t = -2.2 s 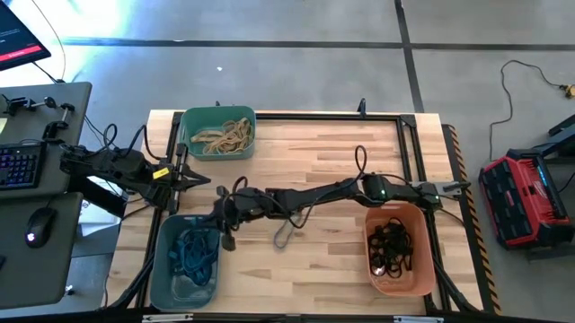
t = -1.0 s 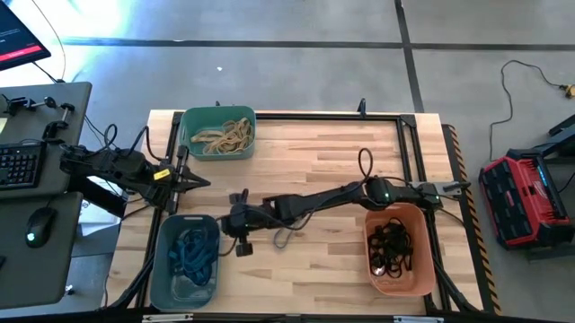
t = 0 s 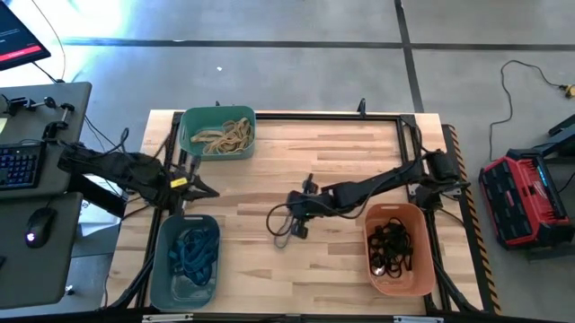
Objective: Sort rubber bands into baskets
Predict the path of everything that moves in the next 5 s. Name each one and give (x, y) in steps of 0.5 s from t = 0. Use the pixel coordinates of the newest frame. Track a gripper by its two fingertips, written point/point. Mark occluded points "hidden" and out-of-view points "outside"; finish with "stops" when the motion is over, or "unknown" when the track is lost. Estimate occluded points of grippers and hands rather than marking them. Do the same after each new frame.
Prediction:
blue rubber band: (287, 231) (287, 231) (287, 231) (286, 232) (276, 231) (266, 229) (256, 228) (234, 236) (206, 251) (190, 263) (190, 264)
robot's left gripper: (220, 195)/(220, 195) (235, 211)/(235, 211) (242, 224)/(242, 224) (249, 227)/(249, 227) (263, 220)/(263, 228) (268, 222)/(267, 233) (266, 227)/(266, 227) (245, 236)/(245, 236) (203, 261)/(203, 261) (195, 257)/(195, 257) (196, 266)/(196, 267)
robot's right gripper: (288, 210)/(288, 210) (297, 210)/(298, 206) (298, 212)/(300, 206) (286, 214)/(286, 214) (272, 220)/(272, 220) (269, 221)/(269, 221) (270, 222)/(270, 221) (279, 216)/(279, 212) (281, 211)/(281, 211) stops

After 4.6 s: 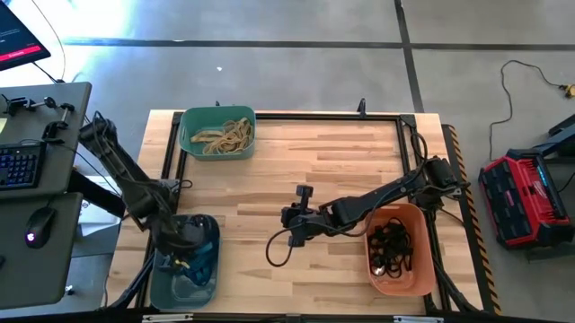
robot's left gripper: (196, 257)/(196, 257) (197, 268)/(196, 271) (217, 262)/(212, 270) (241, 242)/(241, 243) (263, 204)/(263, 204) (268, 179)/(268, 179) (250, 166)/(250, 166) (235, 159)/(235, 159) (224, 160)/(224, 160) stops
robot's right gripper: (283, 210)/(283, 210) (283, 210)/(283, 210) (278, 214)/(278, 214) (278, 208)/(278, 208) (298, 189)/(298, 189) (317, 176)/(317, 176) (330, 165)/(330, 165) (332, 160)/(332, 160) (343, 160)/(343, 160) (357, 165)/(357, 165) (364, 162)/(364, 162)

